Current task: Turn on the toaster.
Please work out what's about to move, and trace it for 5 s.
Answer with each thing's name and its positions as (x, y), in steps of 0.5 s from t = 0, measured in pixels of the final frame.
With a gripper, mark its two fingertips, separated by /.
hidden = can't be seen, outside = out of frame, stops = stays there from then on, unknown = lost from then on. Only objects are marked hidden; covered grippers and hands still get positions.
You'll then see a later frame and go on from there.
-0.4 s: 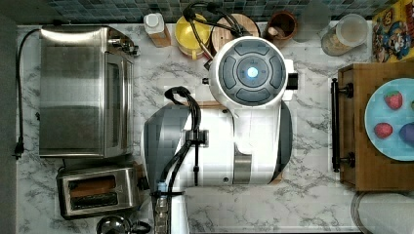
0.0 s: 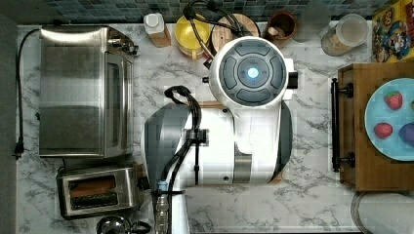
gripper: (232, 86)/(226, 81) (230, 87)/(224, 82) (212, 113)/(206, 110) (194, 142)/(188, 140) (177, 156)/(171, 155) (168, 180)/(162, 180) (157, 182)/(151, 182) (149, 186)/(143, 187) (147, 186)/(141, 187) (148, 184)/(142, 185) (151, 181)/(146, 181)

